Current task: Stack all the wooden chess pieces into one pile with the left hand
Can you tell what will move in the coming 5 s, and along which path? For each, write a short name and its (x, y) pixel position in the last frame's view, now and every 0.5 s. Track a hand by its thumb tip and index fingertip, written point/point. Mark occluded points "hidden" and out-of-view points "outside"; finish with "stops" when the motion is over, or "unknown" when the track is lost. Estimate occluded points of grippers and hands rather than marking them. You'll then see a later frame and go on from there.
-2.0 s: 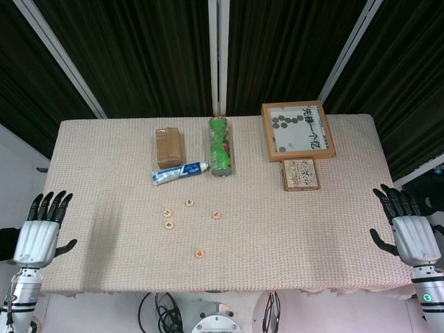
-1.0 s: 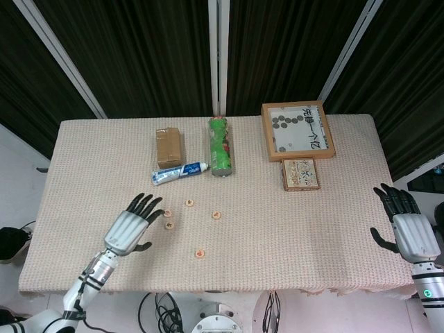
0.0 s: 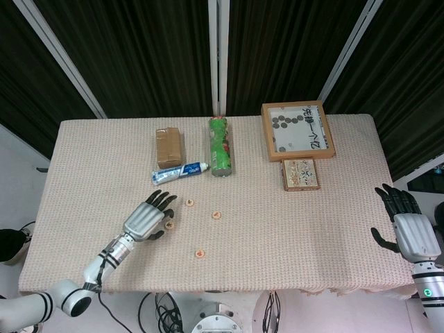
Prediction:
wooden chess piece with black character: (169, 225) (169, 225) (168, 226) (168, 224) (169, 214) (165, 214) (167, 213) (167, 213) hidden hidden hidden
left robot hand: (163, 232)/(172, 217) (166, 231)/(172, 221) (166, 230)/(171, 222) (166, 229)/(170, 220) (166, 219)/(171, 210) (163, 219)/(166, 210) (164, 217)/(168, 208) (171, 218)/(178, 201) (186, 214)/(193, 195) (188, 208)/(192, 194) (189, 209)/(192, 197)

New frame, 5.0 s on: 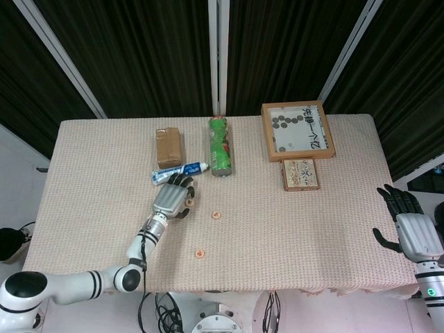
wooden chess piece with black character: (189, 203) (189, 203) (188, 203) (175, 210) (166, 212) stops
left robot hand: (189, 209)/(192, 197) (189, 208)/(191, 198) (188, 208)/(190, 199) (174, 215)/(176, 205) (165, 217)/(168, 208) (165, 217)/(167, 208) (166, 217)/(168, 207) (163, 220)/(167, 207) (160, 240)/(166, 223) (181, 264)/(190, 247) (191, 263)/(199, 246)

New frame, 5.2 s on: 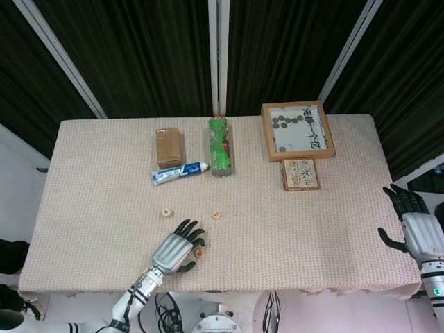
wooden chess piece with red character: (200, 254) (200, 254) (199, 254) (198, 253) (188, 244) (164, 220) (163, 213) stops
left robot hand: (195, 263)/(203, 246) (197, 261)/(204, 247) (198, 259)/(202, 248) (197, 258)/(200, 249) (186, 250)/(190, 239) (164, 225)/(166, 215) (163, 218)/(164, 208) (166, 218)/(168, 207) (166, 216)/(168, 207) (166, 217)/(170, 203) (174, 219)/(182, 197)

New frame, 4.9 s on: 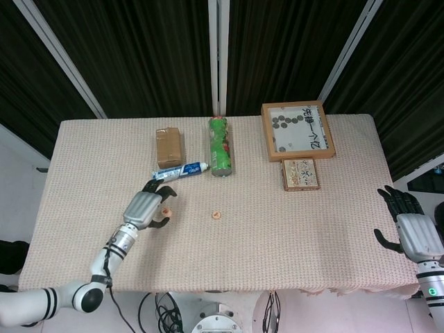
wooden chess piece with red character: (216, 215) (216, 215) (216, 215) (216, 215) (216, 215) (216, 216) (215, 215) (200, 211) (170, 211) (166, 210) (165, 210)
left robot hand: (169, 219)/(176, 196) (194, 221)/(203, 200) (204, 220)/(211, 203) (207, 221)/(212, 210) (212, 221)/(217, 211) (214, 221)/(216, 212) (214, 221)/(216, 211) (198, 216)/(201, 206) (169, 216)/(171, 206) (166, 216)/(167, 205) (165, 215)/(166, 205)

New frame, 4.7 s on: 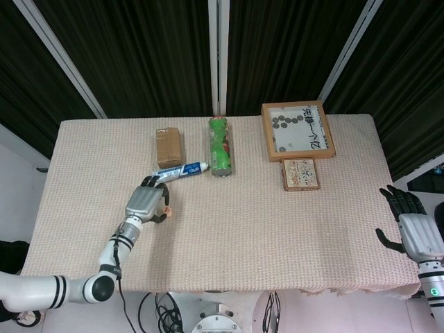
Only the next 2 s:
left robot hand: (166, 215)/(166, 205) (164, 215)/(165, 205) (163, 214)/(165, 203) (131, 217)/(130, 185) (111, 218)/(110, 174)

